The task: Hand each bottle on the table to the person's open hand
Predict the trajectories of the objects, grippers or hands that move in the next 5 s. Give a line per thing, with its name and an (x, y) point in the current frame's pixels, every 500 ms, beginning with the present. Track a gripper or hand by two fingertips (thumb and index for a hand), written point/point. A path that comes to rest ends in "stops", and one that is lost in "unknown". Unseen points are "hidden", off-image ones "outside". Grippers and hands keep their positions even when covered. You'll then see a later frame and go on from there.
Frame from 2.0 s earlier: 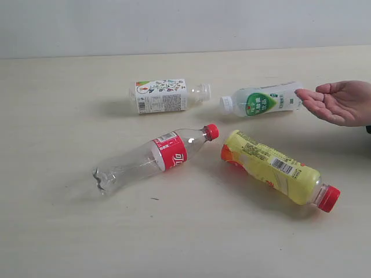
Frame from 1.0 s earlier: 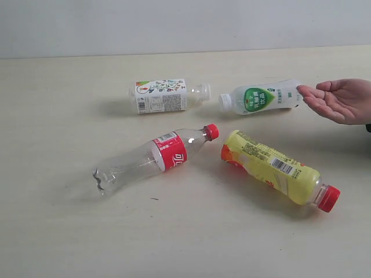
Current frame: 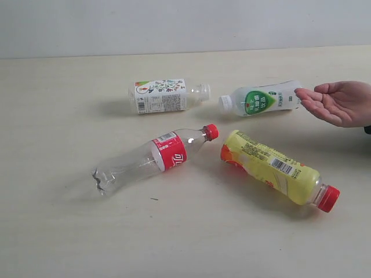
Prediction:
clear cola bottle with red label: (155, 159) (155, 159) (155, 159) (155, 159) (155, 159) (155, 159) (154, 159) (170, 149) (234, 112) (324, 96) (341, 87)
person's hand: (315, 89)/(296, 90) (315, 89)/(296, 91) (314, 90)/(295, 92) (313, 92)/(295, 93) (313, 92)/(294, 93) (312, 93)/(294, 95) (312, 94)/(293, 96) (311, 94)/(293, 96) (311, 95)/(293, 97) stops
robot's left gripper: outside outside (36, 108)/(36, 108) (135, 119)/(136, 120) (141, 127)/(162, 166) (146, 144)/(163, 179) (148, 150)/(163, 180) (134, 152)/(148, 175) (223, 95)/(264, 113) (319, 99)/outside (338, 98)/outside

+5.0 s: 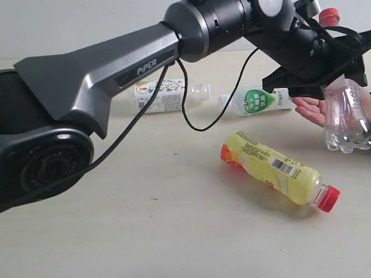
clear cola bottle with red label: (341, 87) (328, 84) (323, 96) (325, 99) (330, 100) (331, 100) (330, 99) hidden hidden hidden hidden
person's hand: (312, 97)/(293, 100) (313, 96)/(294, 100) (315, 98)/(293, 104) (315, 99)/(293, 106) (315, 97)/(293, 108) (317, 93)/(295, 104) (319, 87)/(299, 93) outside outside outside outside
robot's left gripper: (338, 98)/outside (330, 98)/(366, 81) (326, 111)/(360, 96) (326, 114)/(360, 98) (322, 117)/(367, 96) (322, 117)/(368, 99) (307, 98)/(357, 84) (274, 67)/(276, 68) (197, 100)/(199, 101) (139, 121)/(140, 122) (141, 121)/(142, 122)

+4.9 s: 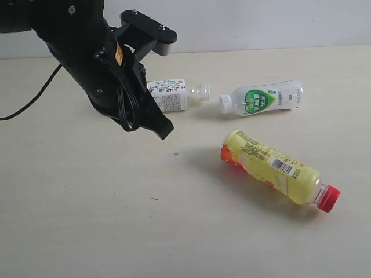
person's hand: outside outside (321, 75)/(308, 75) (320, 76)/(304, 78) (320, 77)/(303, 80) (321, 78)/(304, 83) (321, 79)/(300, 86) (321, 80)/(301, 87) (322, 80)/(301, 89) stops
robot's left gripper: (141, 119)/(142, 121) (142, 121)/(143, 122) (153, 111)/(154, 112) (185, 62)/(185, 62) (250, 59)/(251, 59) (251, 51)/(271, 88) (252, 66)/(270, 100) (255, 71)/(270, 107) (273, 91)/(271, 127) (283, 118)/(271, 159) (275, 151)/(258, 190)

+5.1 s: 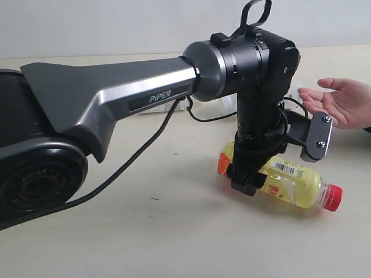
yellow bottle with red cap: (278, 178) (278, 183) (308, 107) (344, 36) (355, 33) (346, 50) (337, 68) (332, 79) (325, 78) (320, 90) (324, 92)
person's hand: (318, 82)/(299, 90) (318, 82)/(298, 90) (319, 83)/(298, 93) (318, 83)/(297, 94) (318, 83)/(296, 93) (318, 84)/(297, 95) (319, 85)/(297, 96) (319, 86)/(297, 98) (318, 86)/(296, 97) (319, 86)/(297, 101) (322, 85)/(301, 101)
robot's left gripper: (271, 157)/(254, 195) (266, 171)/(253, 199) (299, 89)/(320, 119) (330, 52)/outside (365, 60)/outside (347, 101)/outside (345, 108)/outside (344, 108)/outside (339, 108)/outside (331, 119)/(367, 105) (331, 118)/(369, 101)

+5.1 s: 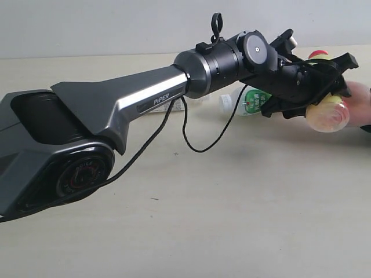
yellow bottle with red cap: (325, 93) (337, 97) (349, 92) (370, 75) hidden hidden hidden hidden hidden hidden hidden
person's hand: (322, 85)/(301, 101) (332, 81)/(307, 101) (342, 77)/(320, 94) (351, 70)/(346, 87) outside outside outside (330, 76)/(317, 93) (313, 86)/(300, 103) (304, 87)/(286, 102) (295, 87)/(272, 100)
robot's left gripper: (332, 116)/(370, 99) (336, 113)/outside (352, 100)/outside (350, 39)/(365, 31) (294, 50)/(294, 50) (230, 20)/(230, 20) (198, 38)/(199, 38) (198, 38)/(198, 38) (180, 57)/(181, 57) (131, 102)/(131, 102) (92, 113)/(92, 113)

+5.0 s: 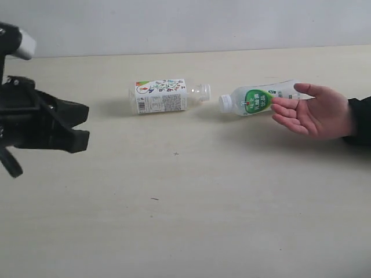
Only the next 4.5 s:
person's hand: (295, 87)/(272, 100) (304, 89)/(281, 99) (305, 96)/(284, 101) (304, 97)/(283, 102) (303, 98)/(283, 104) (302, 99)/(282, 105) (302, 101)/(281, 108) (302, 101)/(281, 110) stops
robot's left gripper: (92, 113)/(92, 113) (55, 132)/(56, 132) stops
robot's right gripper: outside outside outside outside outside outside (330, 3)/(330, 3) (282, 65)/(281, 53) (267, 90)/(261, 63) (266, 104)/(260, 80)

